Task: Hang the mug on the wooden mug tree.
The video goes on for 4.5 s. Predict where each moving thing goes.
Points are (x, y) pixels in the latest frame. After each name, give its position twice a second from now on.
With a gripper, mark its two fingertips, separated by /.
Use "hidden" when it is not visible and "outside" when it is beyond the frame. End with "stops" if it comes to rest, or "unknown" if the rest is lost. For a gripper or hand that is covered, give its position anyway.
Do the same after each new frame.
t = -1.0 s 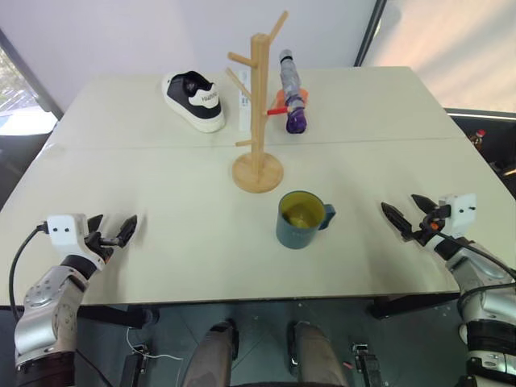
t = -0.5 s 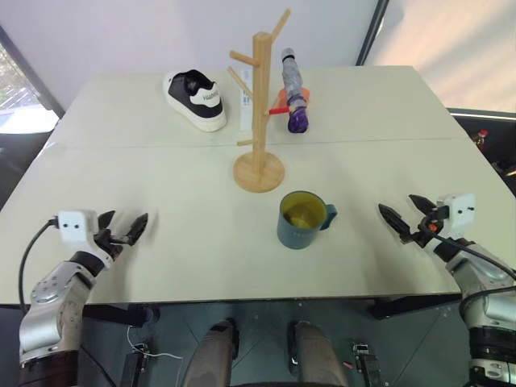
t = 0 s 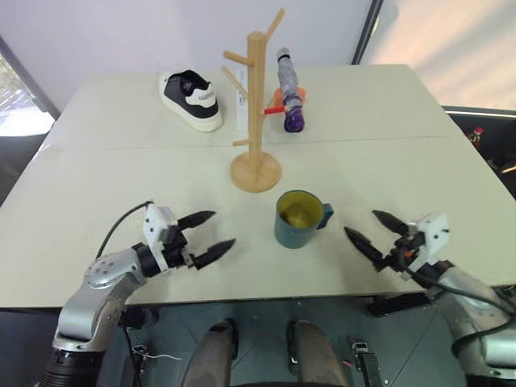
teal mug with yellow interior: (302, 219) (302, 219) (302, 219) (306, 220) (301, 209) (288, 163) (276, 139) (265, 132) (269, 138) (268, 140)
left gripper: (216, 212)/(236, 239) (245, 229)/(258, 270) (246, 233)/(258, 277) (241, 229)/(255, 270) (221, 209)/(238, 246) (204, 180)/(225, 214) (196, 165)/(220, 199) (190, 162)/(215, 193) (161, 160)/(191, 178) (134, 169)/(166, 177)
right gripper: (344, 227)/(372, 210) (325, 225)/(353, 209) (319, 225)/(345, 206) (324, 213)/(330, 208) (317, 192)/(321, 186) (304, 142)/(307, 137) (292, 116)/(295, 111) (288, 110)/(294, 103) (325, 118)/(342, 103) (339, 147)/(360, 133)

